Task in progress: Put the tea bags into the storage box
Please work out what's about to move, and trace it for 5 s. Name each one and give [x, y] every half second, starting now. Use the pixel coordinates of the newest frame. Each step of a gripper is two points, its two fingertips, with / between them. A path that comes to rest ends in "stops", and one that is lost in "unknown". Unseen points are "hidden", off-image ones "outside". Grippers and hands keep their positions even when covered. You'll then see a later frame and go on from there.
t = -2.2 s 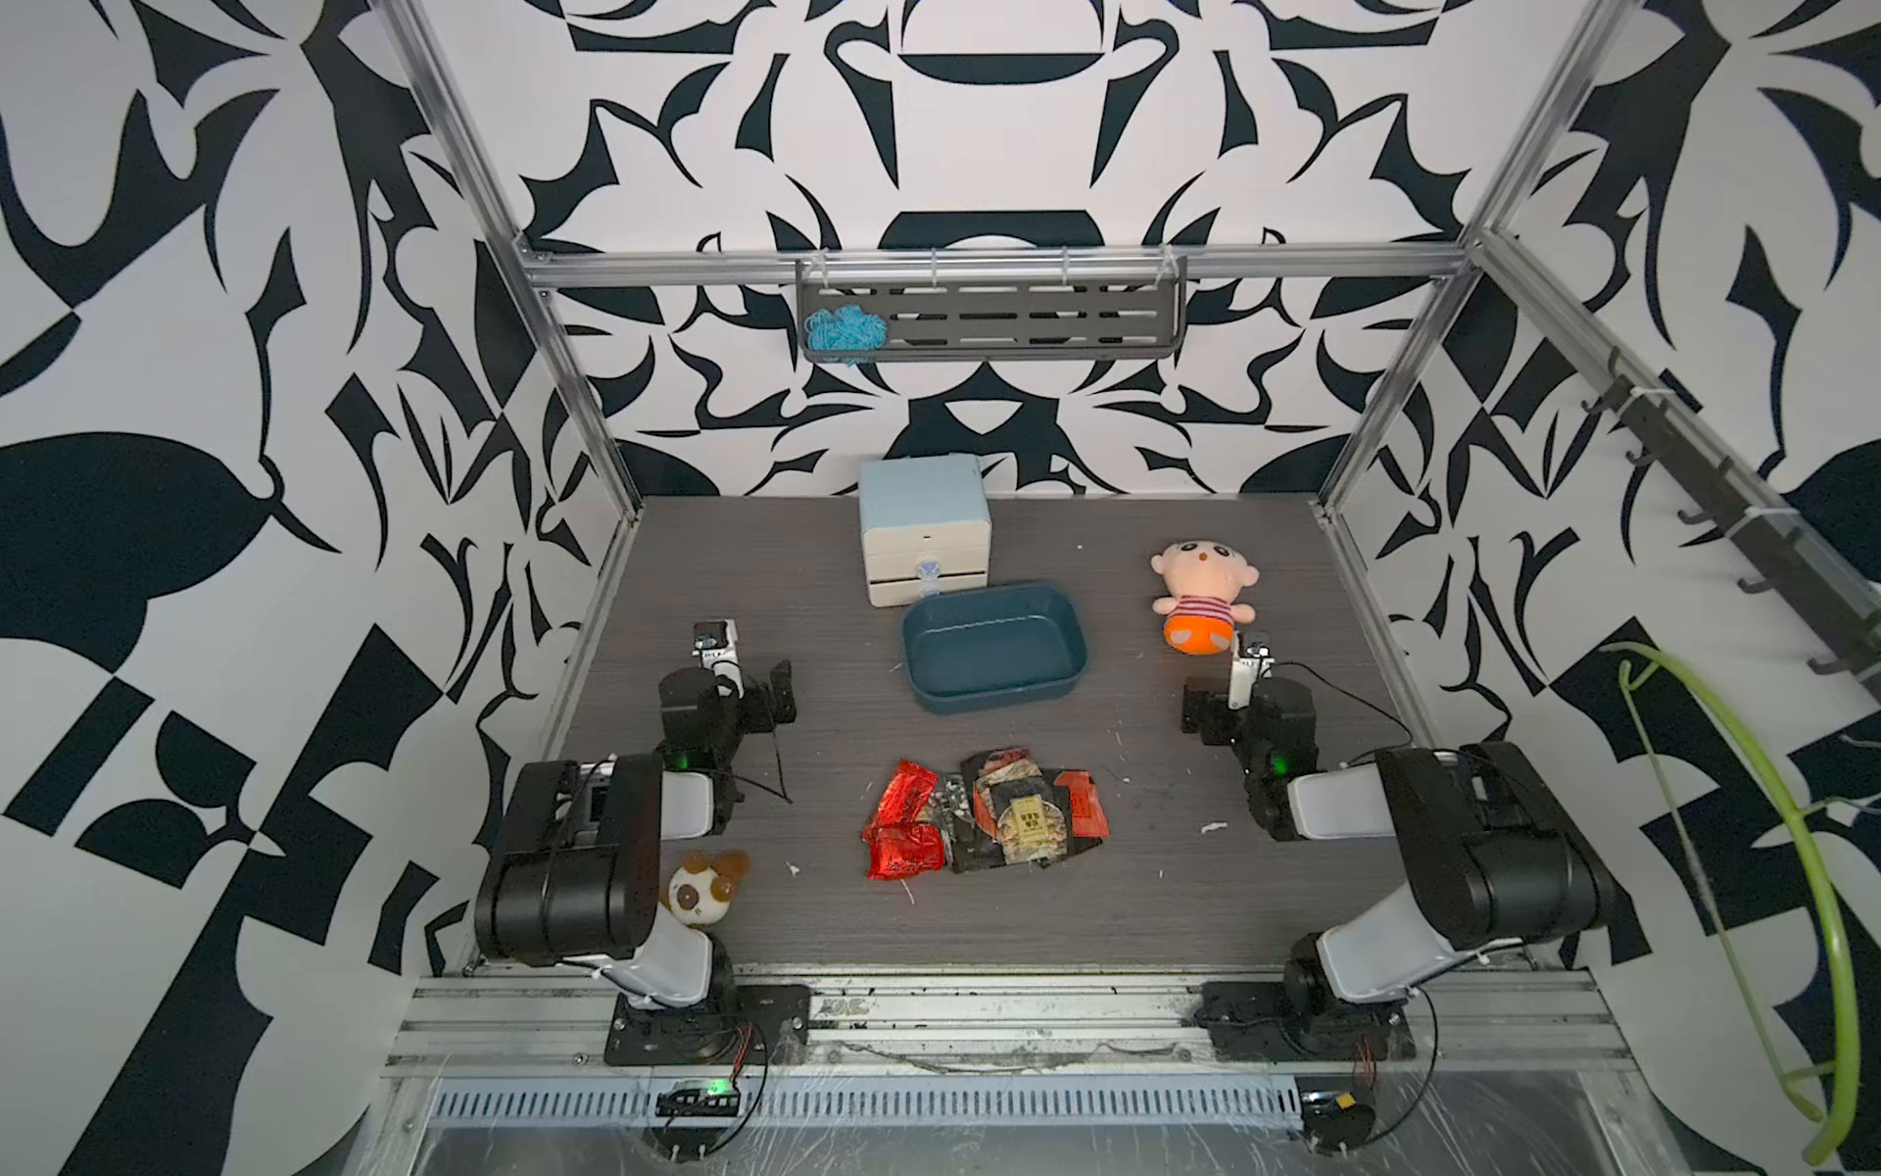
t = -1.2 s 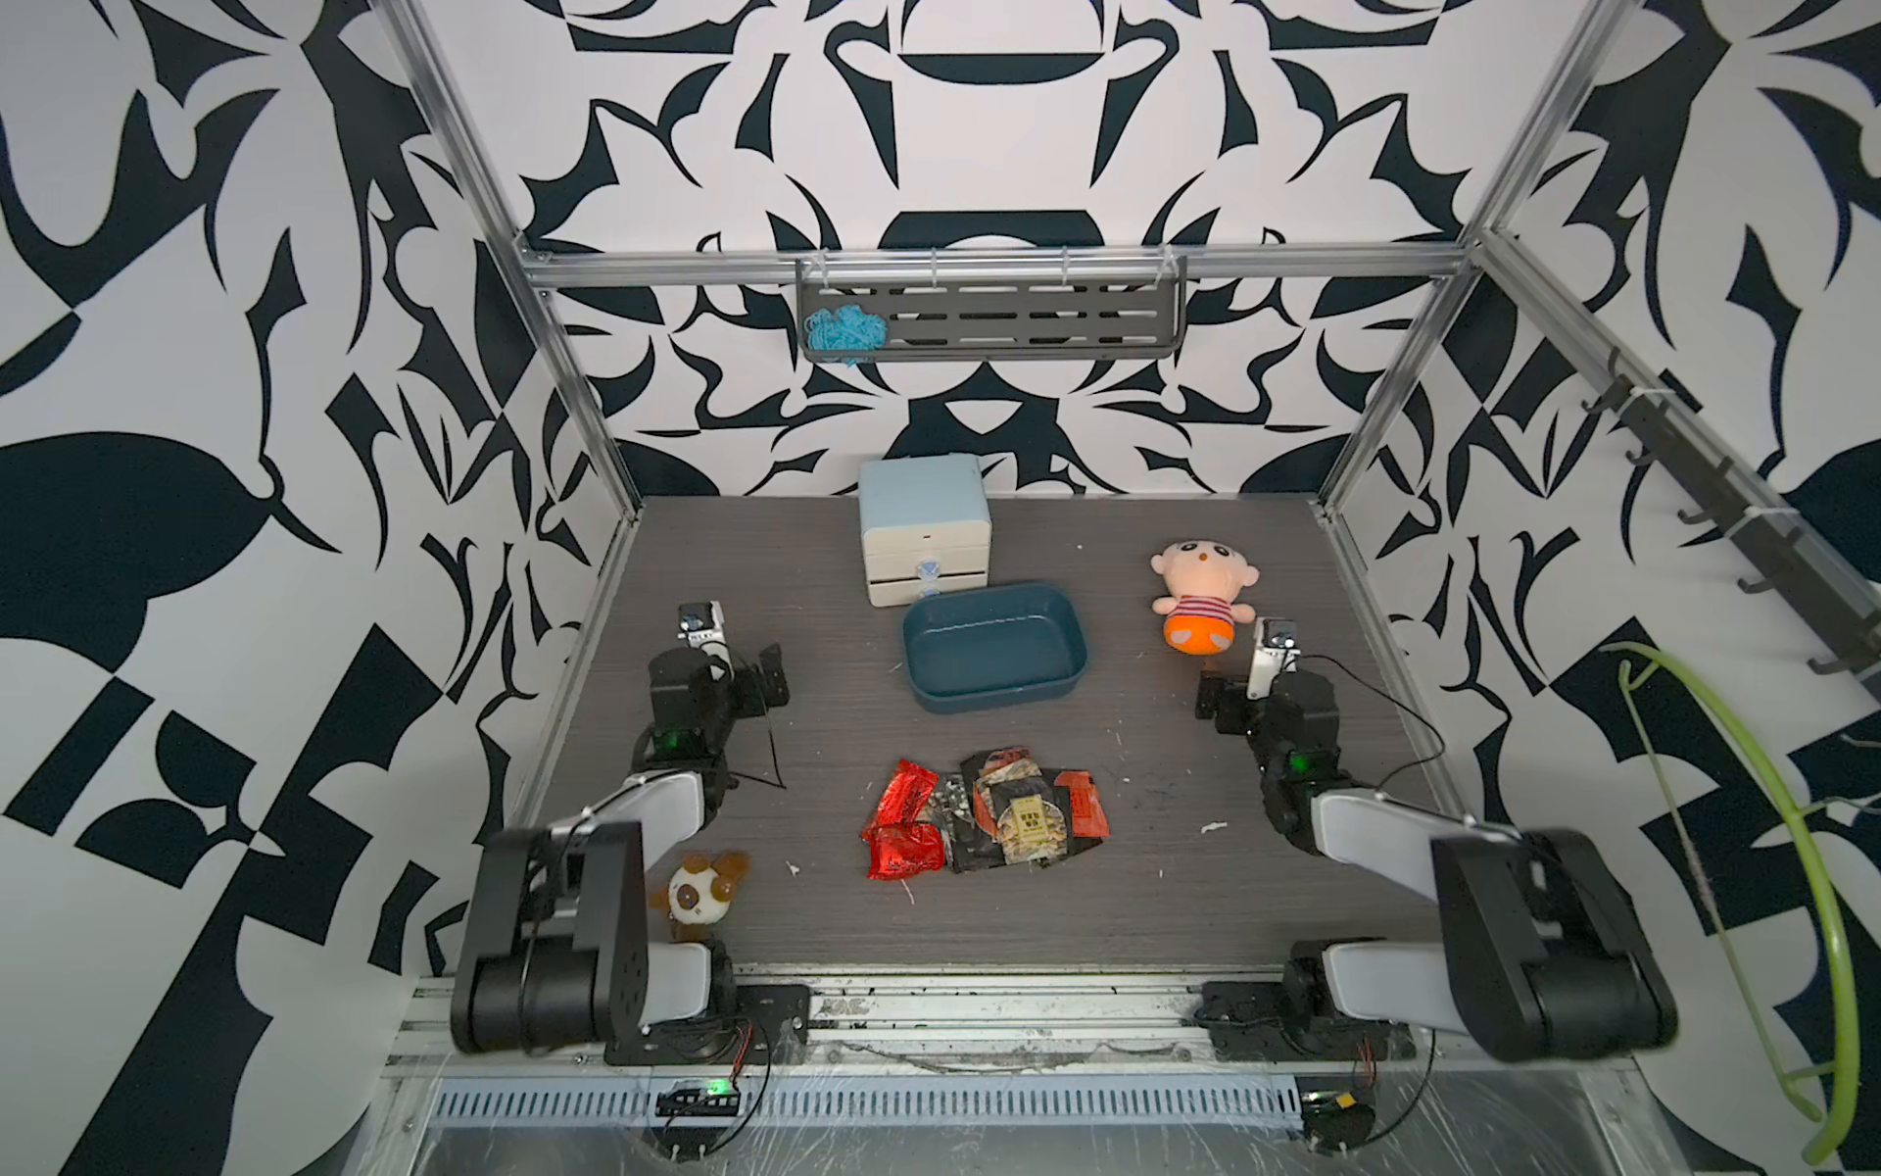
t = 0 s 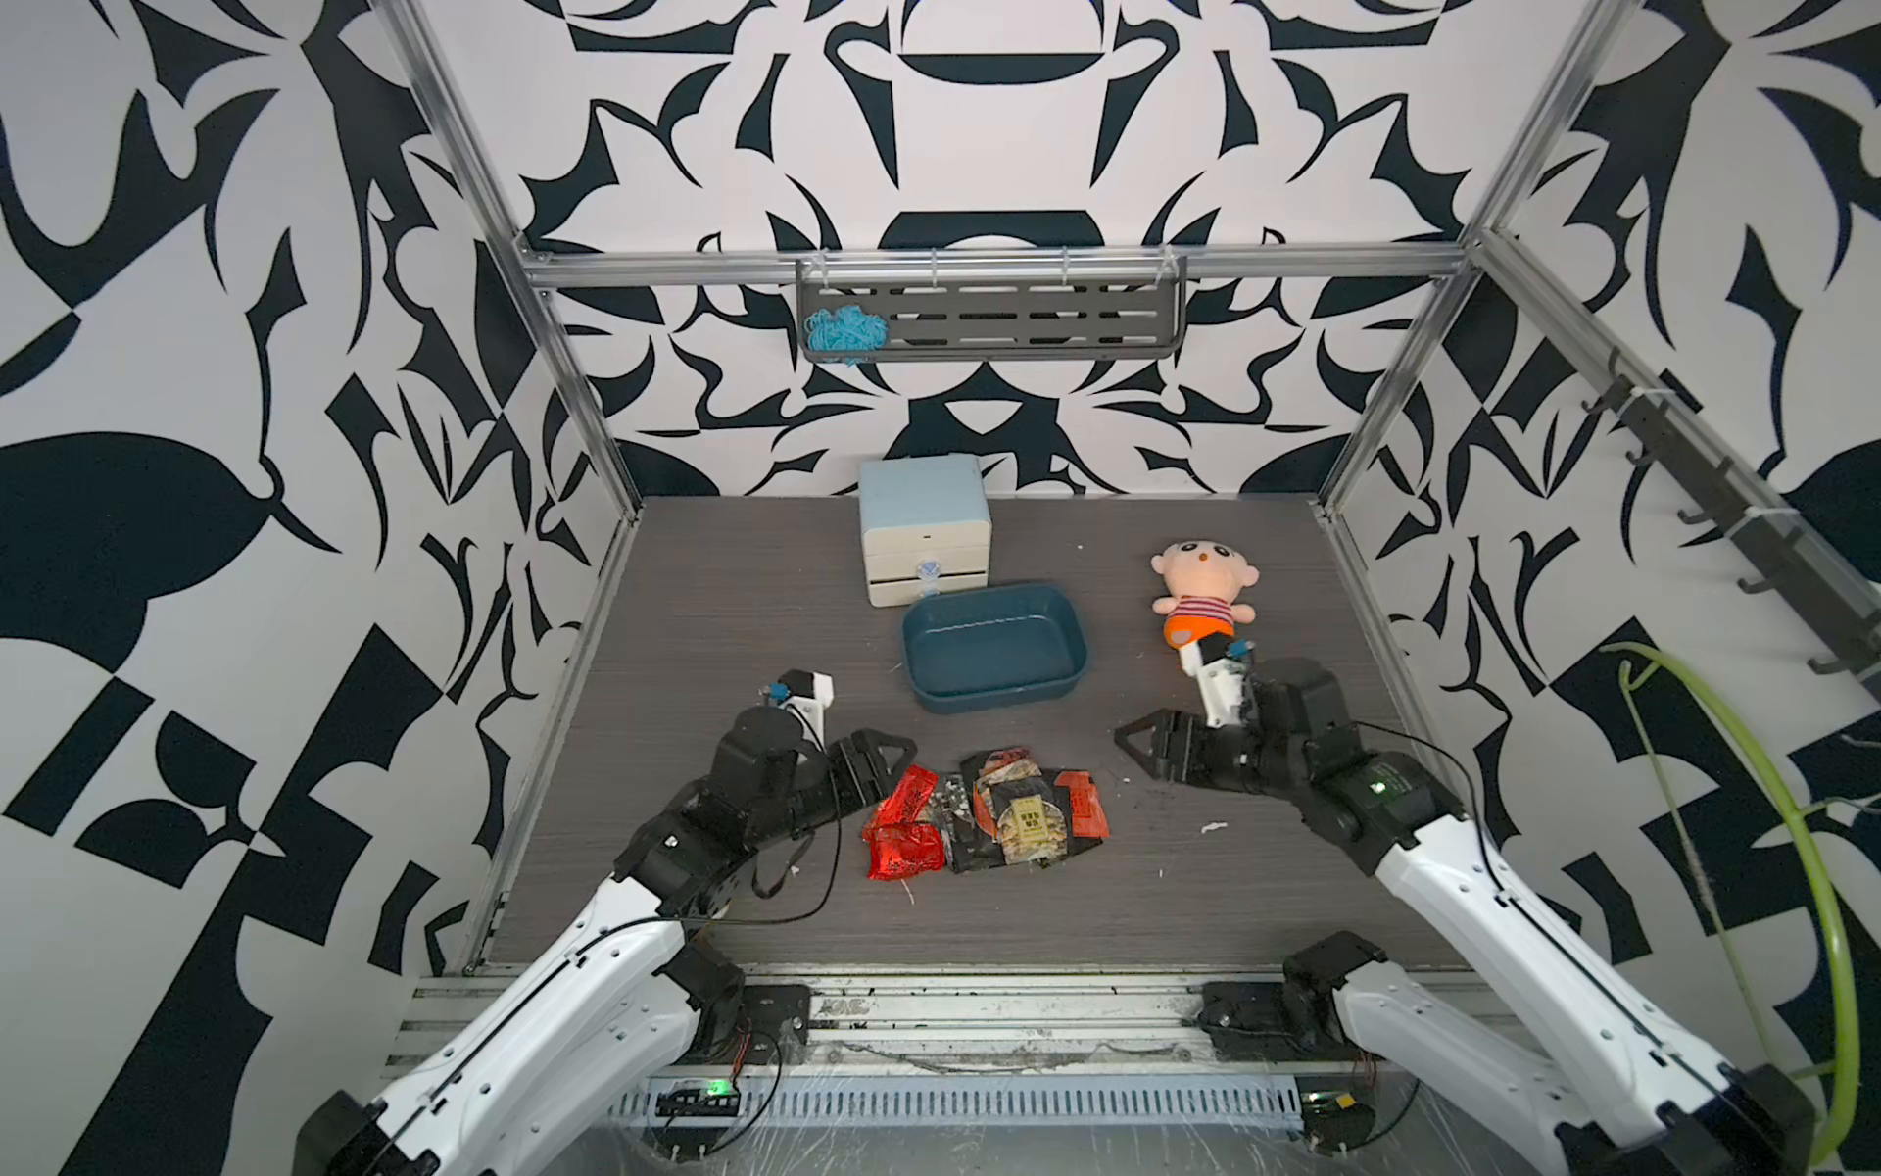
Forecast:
yellow-label black tea bag: [1029, 823] [1029, 823] [1030, 825] [1032, 830] [1035, 835] [1035, 837] [1039, 837] [1058, 825] [1077, 797] [1053, 723] [989, 639]
green-label tea bag: hidden hidden hidden hidden hidden hidden hidden [1018, 864] [1020, 878] [1020, 907] [1020, 917]
red-label black tea bag: hidden hidden hidden hidden hidden hidden hidden hidden [1020, 821] [1020, 849] [1020, 861]
robot's left gripper: [880, 765]/[915, 749] [971, 836]/[1001, 829] [1008, 826]/[1029, 820] [1003, 835]/[1022, 829] [1000, 835]/[1020, 830] [993, 834]/[1013, 828] [991, 834]/[1012, 829] [966, 816]/[1002, 807] [949, 792]/[989, 781] [917, 792]/[958, 779] [881, 811]/[921, 797]
robot's right gripper: [1117, 735]/[1153, 743] [1069, 825]/[1094, 828] [1061, 819]/[1077, 822] [1056, 818]/[1072, 821] [1053, 818]/[1064, 820] [1043, 824]/[1051, 826] [1046, 832]/[1047, 832] [1082, 818]/[1084, 818] [1097, 799]/[1098, 799] [1084, 723]/[1086, 724] [996, 623]/[997, 624]

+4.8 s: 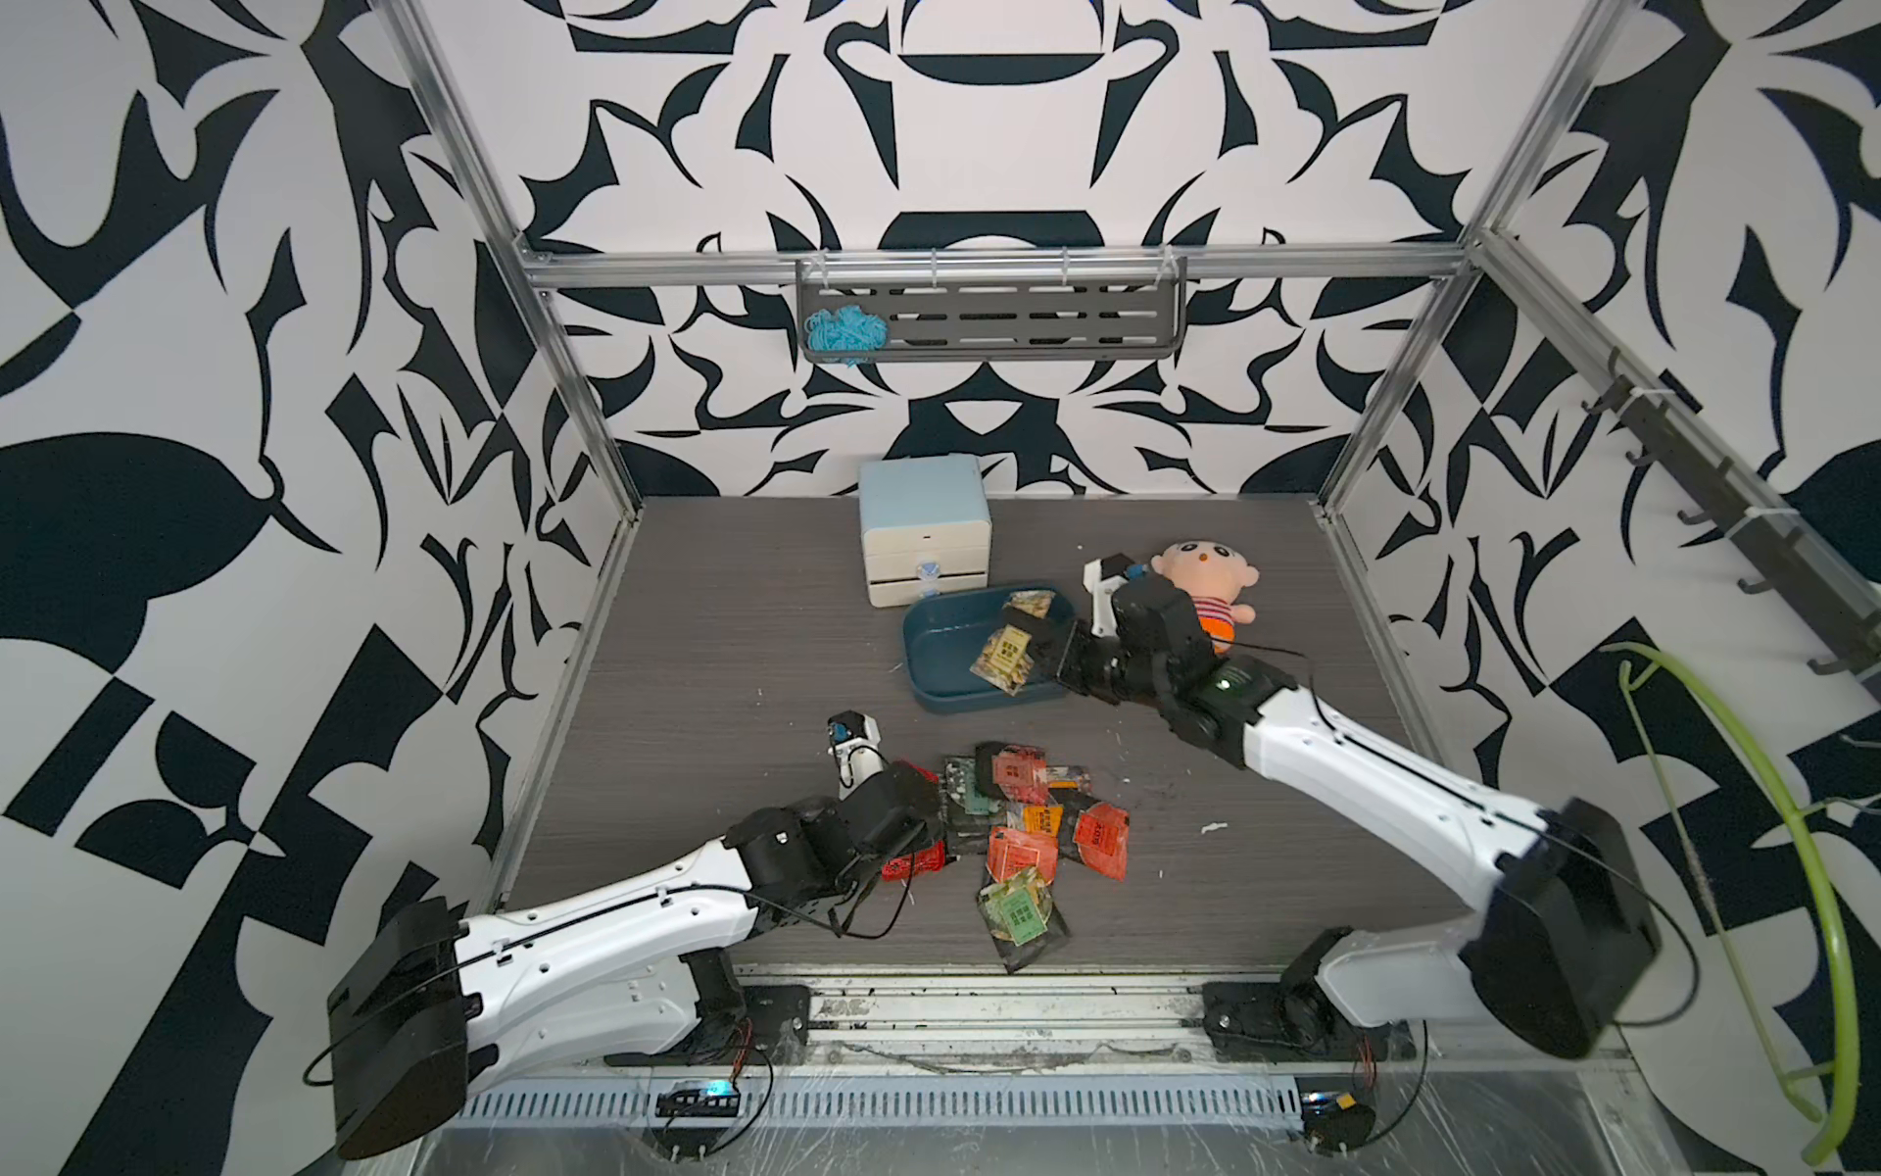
yellow-label black tea bag: [1014, 653] [976, 638] [977, 649] stops
green-label tea bag: [1020, 917] [1020, 917] [1020, 917] [1020, 917] [1020, 917] [1020, 917] [1020, 917] hidden hidden hidden [1089, 831]
robot's left gripper: [894, 803]/[934, 790] [872, 816]/[912, 802] [866, 818]/[906, 803] [866, 821]/[906, 807] [927, 837]/[966, 832] [978, 913]/[1006, 915] [996, 926]/[1013, 926] [998, 923]/[1015, 921] [996, 920]/[1013, 918] [969, 909]/[1001, 905] [912, 860]/[975, 852]
robot's right gripper: [1030, 647]/[1031, 648] [981, 638]/[981, 639] [986, 643]/[988, 644] [1010, 623]/[1032, 634] [1107, 688]/[1144, 691] [1095, 859]/[1128, 857] [1071, 892]/[1102, 891] [1058, 911]/[1087, 911] [1046, 921]/[1056, 921] [1068, 916]/[1070, 916] [1126, 860]/[1128, 860]

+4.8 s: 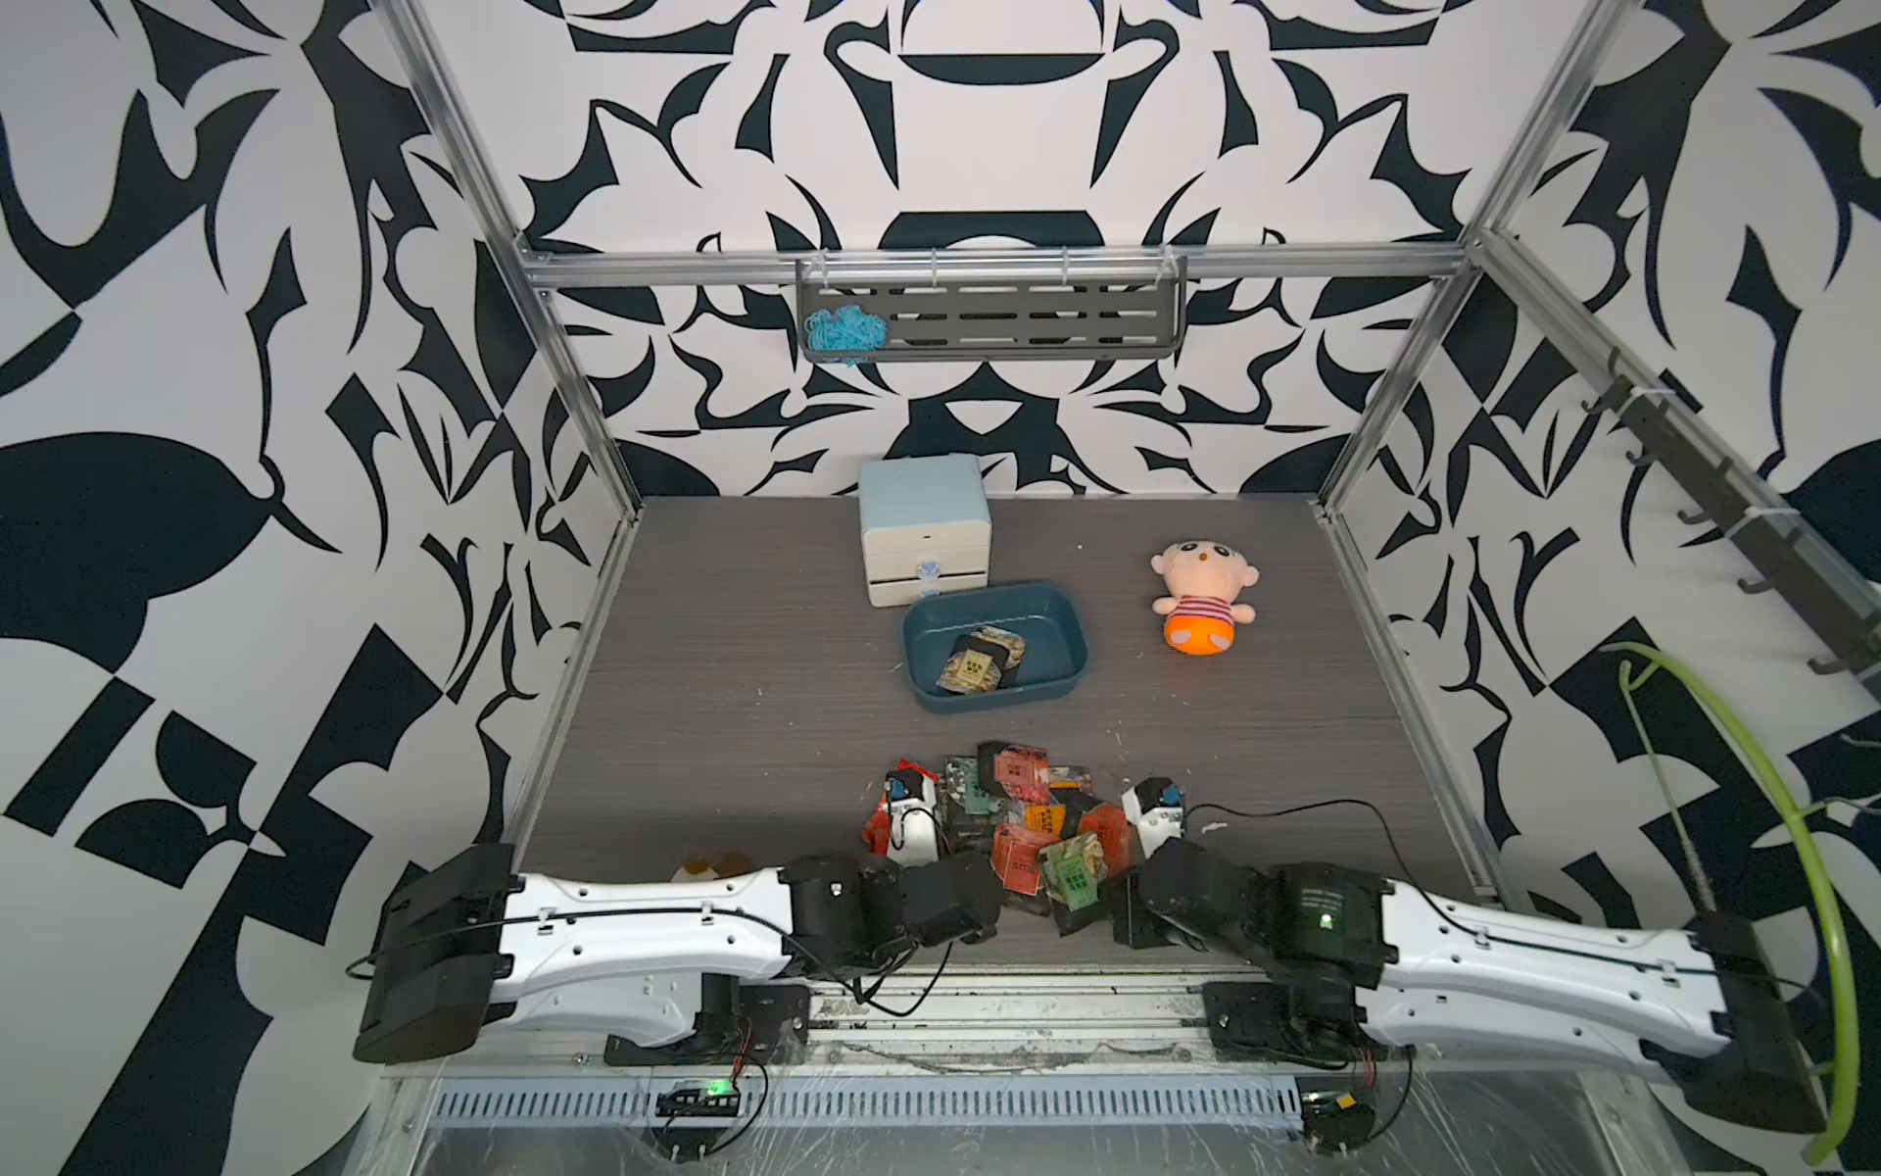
green-label tea bag: [1079, 879] [1105, 759] [1070, 626] [1002, 606] [958, 653] [966, 656] stops
robot's left gripper: [937, 873]/[985, 866] [894, 856]/[961, 848] [872, 842]/[945, 829] [853, 836]/[928, 818] [847, 833]/[922, 811] [837, 829]/[913, 806] [825, 805]/[908, 788] [879, 803]/[958, 797] [942, 792]/[1005, 787] [1019, 805]/[1060, 804] [1044, 825]/[1075, 825]
robot's right gripper: [1101, 892]/[1103, 892] [1130, 777]/[1132, 776] [1087, 642]/[1089, 642] [1020, 615]/[1022, 615] [977, 659]/[979, 659] [981, 654]/[996, 655] [1060, 603]/[1094, 601] [1148, 743]/[1187, 739] [1126, 796]/[1139, 795] [1131, 808]/[1135, 808] [1133, 826]/[1135, 826]

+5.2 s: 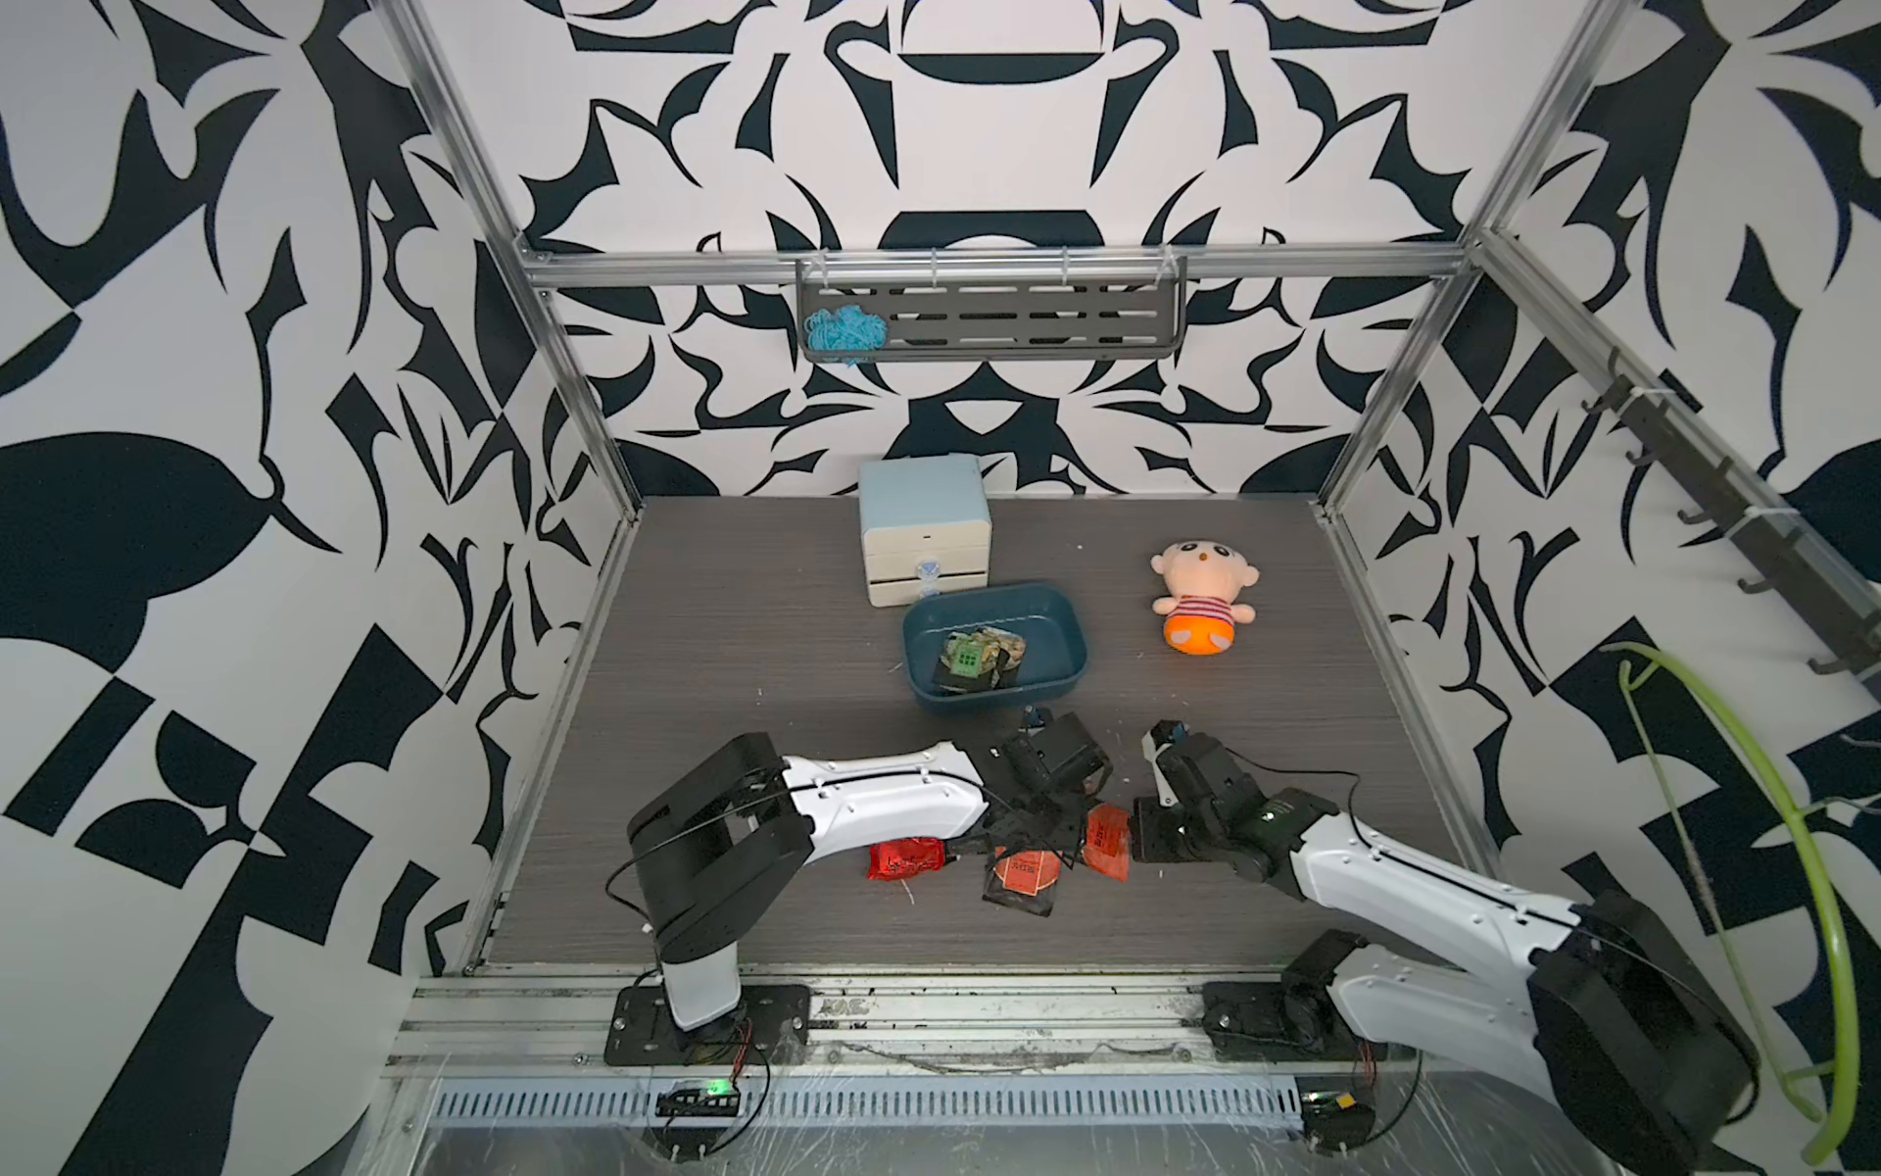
orange-red tea bag: [1099, 838] [1099, 838] [1099, 838] [1102, 838] [1105, 835] [1108, 835] [1114, 827] [1110, 809] [1091, 775] [1044, 672] [1007, 651]
robot's left gripper: [1048, 830]/[1078, 830] [1050, 825]/[1079, 824] [1052, 825]/[1081, 824] [1063, 821]/[1090, 820] [1077, 819]/[1099, 817] [1083, 824]/[1095, 823] [1086, 824]/[1088, 824] [1089, 802]/[1091, 802] [1072, 777]/[1073, 777] [1039, 657]/[1040, 657] [979, 635]/[980, 635]
robot's right gripper: [1133, 829]/[1135, 829] [1133, 832]/[1135, 833] [1132, 832]/[1134, 832] [1131, 831]/[1133, 831] [1130, 830]/[1132, 830] [1130, 829]/[1131, 829] [1136, 813]/[1138, 813] [1147, 800]/[1157, 801] stops

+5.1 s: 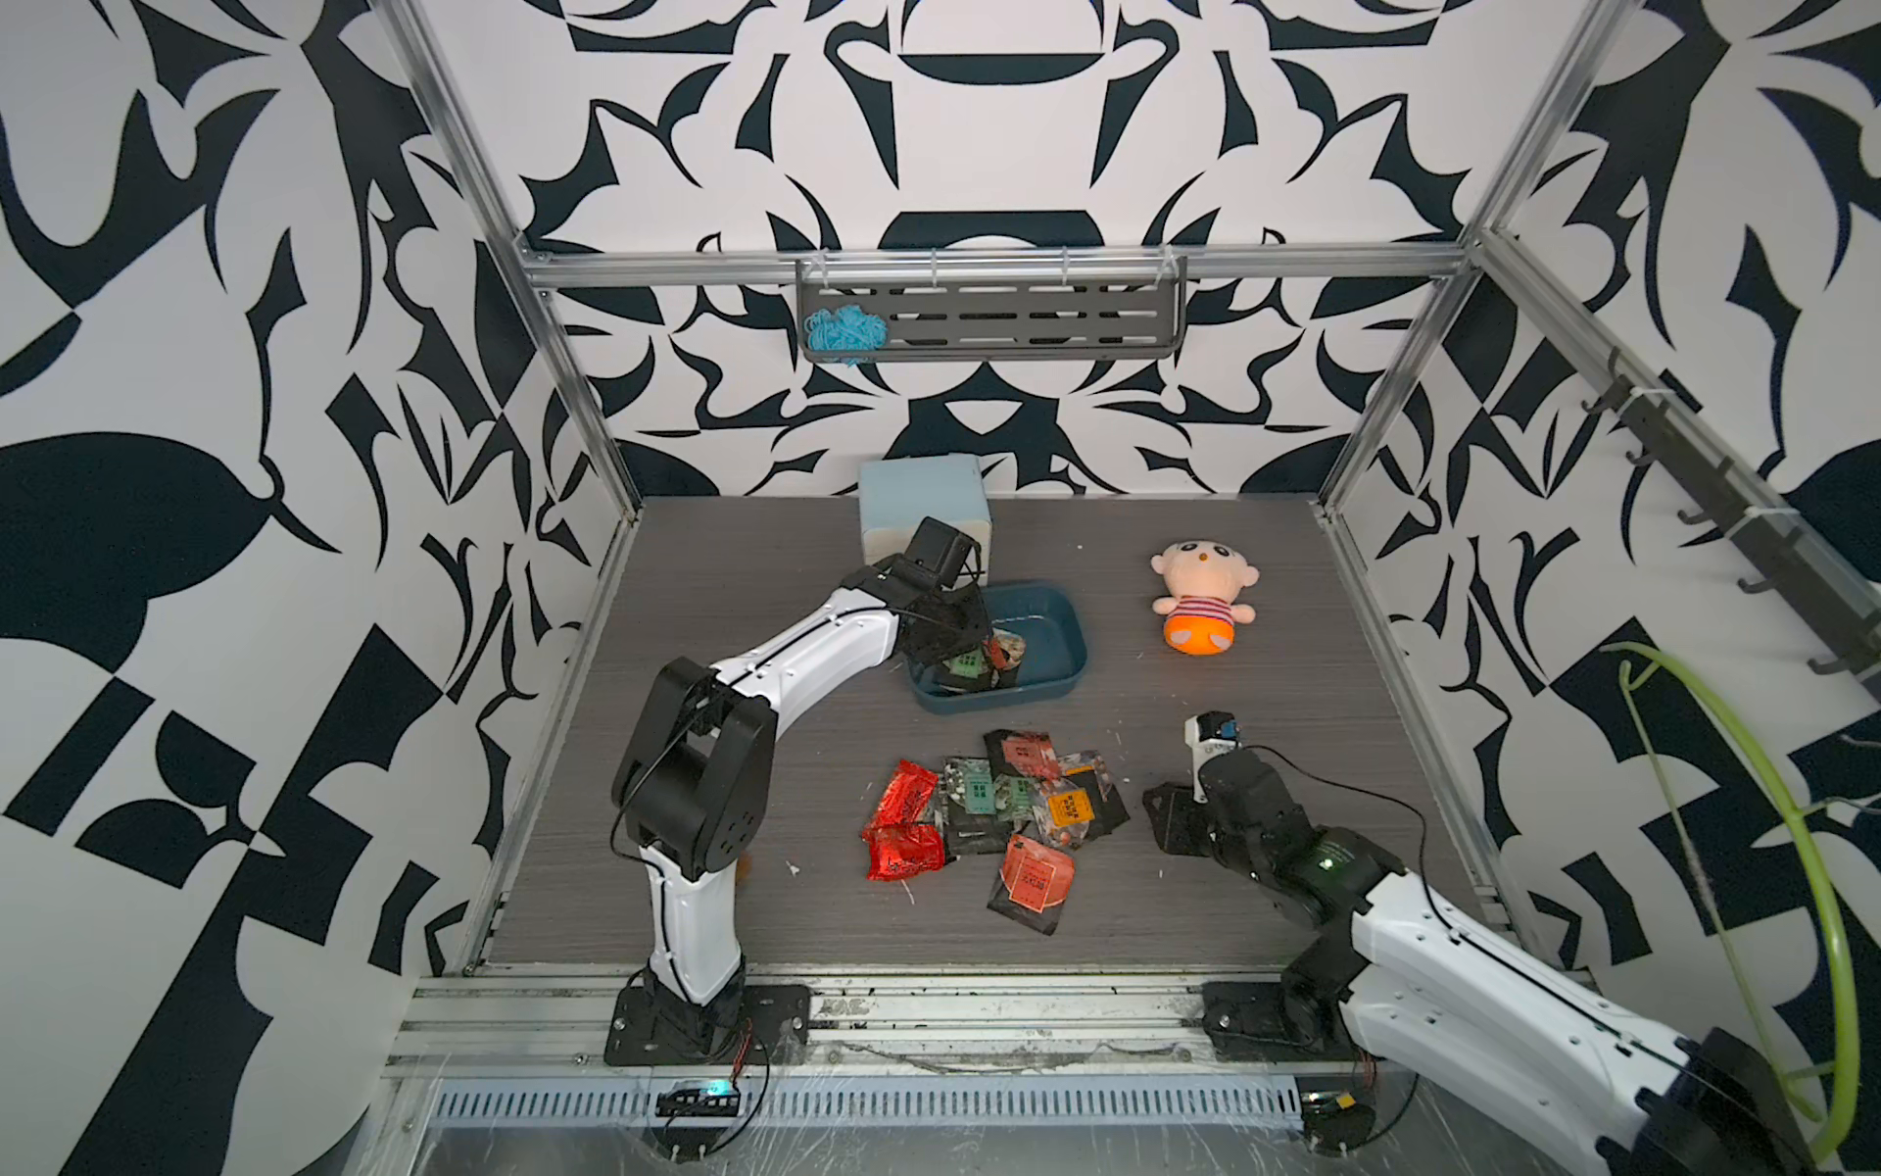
red-label black tea bag: [1035, 882] [1035, 882] [1035, 882] [1035, 882] [1036, 882] [1039, 881] [1046, 876] [1053, 872] [1074, 802] [1042, 681] [985, 647]
robot's left gripper: [980, 636]/[981, 636] [949, 645]/[974, 638] [914, 697]/[952, 689] [988, 844]/[1017, 846] [990, 890]/[1012, 889] [1000, 895]/[1019, 893] [1004, 895]/[1023, 892] [987, 893]/[1009, 891] [941, 838]/[964, 832] [893, 837]/[918, 829] [847, 847]/[872, 837]
robot's right gripper: [1144, 799]/[1170, 802] [1138, 806]/[1167, 808] [1127, 823]/[1156, 825] [1080, 860]/[1117, 858] [1073, 867]/[1105, 869] [1058, 884]/[1088, 886] [1050, 883]/[1067, 884] [1061, 888]/[1062, 888] [1107, 819]/[1108, 819] [1050, 673]/[1052, 673] [989, 655]/[991, 655]

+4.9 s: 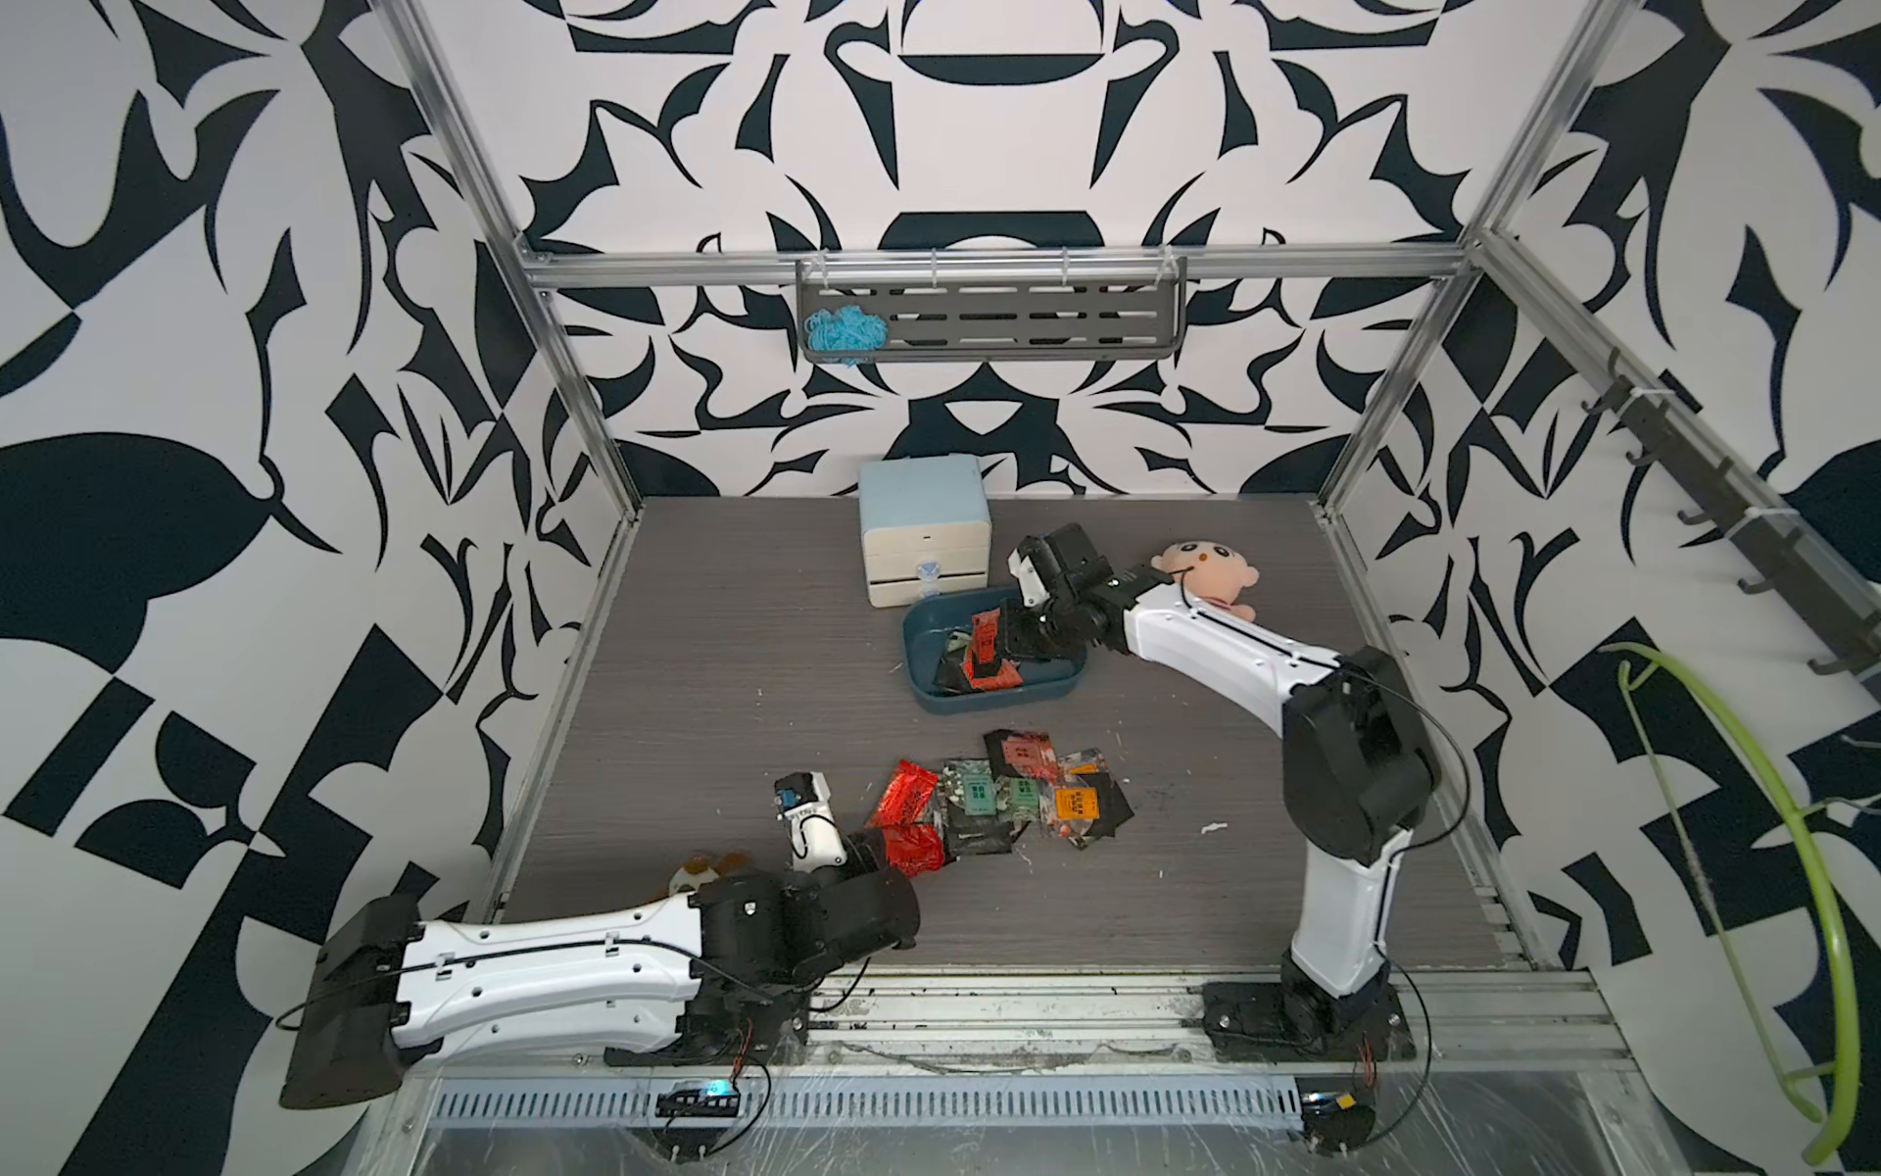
orange-label tea bag: [1079, 806] [1079, 806] [1079, 806] [1079, 806] [1079, 806] [1079, 806] [1079, 806] [1091, 790] [1091, 740] [1030, 648] [982, 632]
robot's left gripper: [856, 843]/[881, 834] [839, 849]/[863, 838] [843, 846]/[868, 837] [918, 813]/[952, 808] [1030, 805]/[1052, 800] [1042, 818]/[1060, 812] [1044, 821]/[1062, 815] [1042, 817]/[1059, 811] [983, 787]/[1002, 781] [892, 796]/[915, 788] [853, 806]/[876, 797]
robot's right gripper: [994, 645]/[996, 645] [987, 660]/[994, 661] [1000, 651]/[1023, 651] [1092, 713]/[1127, 710] [1104, 814]/[1133, 817] [1097, 807]/[1118, 811] [1097, 806]/[1112, 808] [1106, 797]/[1108, 798] [1143, 739]/[1144, 739] [1057, 622]/[1059, 622] [997, 627]/[999, 627]

